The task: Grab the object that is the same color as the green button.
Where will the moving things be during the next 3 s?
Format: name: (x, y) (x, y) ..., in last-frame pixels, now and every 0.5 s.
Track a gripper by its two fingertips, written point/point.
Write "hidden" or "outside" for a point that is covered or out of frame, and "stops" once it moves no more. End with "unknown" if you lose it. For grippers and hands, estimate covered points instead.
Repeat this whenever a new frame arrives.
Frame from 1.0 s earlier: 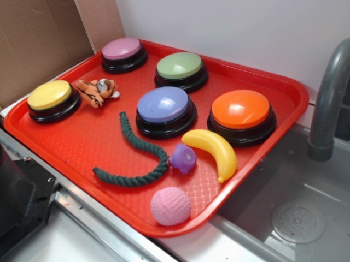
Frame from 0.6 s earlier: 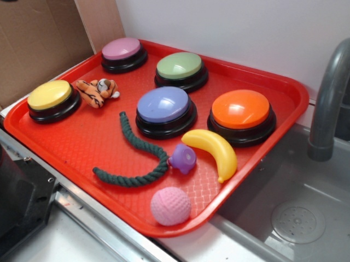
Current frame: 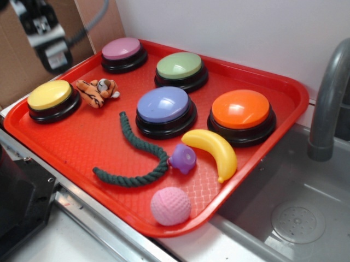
robot's right gripper: (48, 34)/(64, 55) (95, 88)/(104, 115) (120, 128)/(127, 160) (135, 161)/(142, 194) (141, 167)/(147, 190) (141, 171)/(144, 183) (125, 142)/(129, 150)

